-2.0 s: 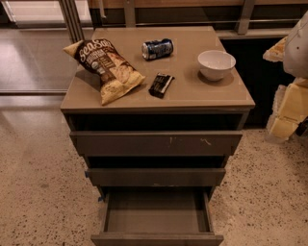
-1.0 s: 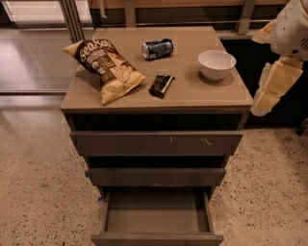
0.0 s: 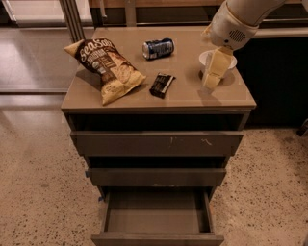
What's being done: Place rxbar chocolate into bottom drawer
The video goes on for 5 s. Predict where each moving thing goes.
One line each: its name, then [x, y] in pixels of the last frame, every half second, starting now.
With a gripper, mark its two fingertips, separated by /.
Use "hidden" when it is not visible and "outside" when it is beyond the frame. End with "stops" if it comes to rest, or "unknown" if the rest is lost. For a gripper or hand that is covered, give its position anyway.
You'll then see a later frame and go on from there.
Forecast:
robot gripper with yellow fingers: [206, 92]/[202, 36] [208, 94]/[206, 38] [205, 95]/[207, 42] [197, 92]/[201, 43] [192, 86]/[194, 40] [184, 87]/[186, 44] [174, 93]/[177, 56] [168, 97]/[171, 66] [166, 97]/[170, 68] [162, 95]/[166, 67] [158, 93]/[163, 64]

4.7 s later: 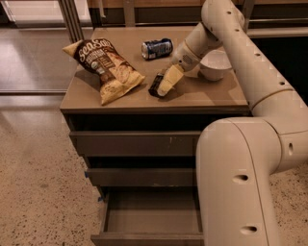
robot gripper with yellow fingers: [161, 94]/[164, 68] [157, 92]/[163, 63] [157, 92]/[164, 62] [159, 94]/[167, 65] [161, 96]/[169, 67] [161, 96]/[169, 68] [160, 94]/[167, 71] [160, 92]/[166, 73] [160, 92]/[166, 74] [160, 91]/[166, 74] [163, 87]/[166, 75]

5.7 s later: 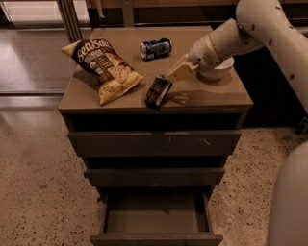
black rxbar chocolate bar: [158, 92] [160, 100] [162, 111] [169, 122] [173, 129] [175, 137] [177, 159] [189, 180] [195, 191] [197, 195] [200, 197]
robot gripper with yellow fingers: [169, 80]/[167, 76] [171, 91]/[170, 86] [175, 101]/[173, 97] [181, 111]/[179, 106] [184, 119]/[182, 114] [185, 128]/[183, 123] [189, 151]/[187, 146] [200, 175]/[199, 171] [205, 188]/[204, 184] [207, 192]/[206, 188] [209, 194]/[209, 190]

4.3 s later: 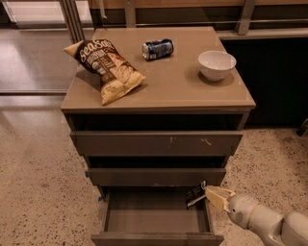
black rxbar chocolate bar: [196, 195] [199, 196] [201, 197] [197, 199] [191, 200] [188, 202] [187, 202] [186, 204] [187, 207] stops
robot gripper with yellow fingers: [206, 192]/[205, 188] [208, 193]/[208, 190] [211, 195]/[210, 191] [205, 196]/[205, 193] [198, 196]/[198, 193] [194, 197]/[194, 194] [192, 197]/[192, 194] [191, 198]/[191, 194] [191, 199]/[191, 197] stops

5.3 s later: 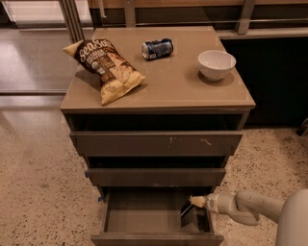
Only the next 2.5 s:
black rxbar chocolate bar: [188, 208] [189, 209] [191, 212] [193, 215] [195, 216] [197, 218]
robot gripper with yellow fingers: [191, 201]/[190, 198] [192, 202]/[192, 199] [193, 205]/[193, 202] [194, 207]/[194, 204] [192, 207]/[192, 204] [190, 208]/[191, 205]

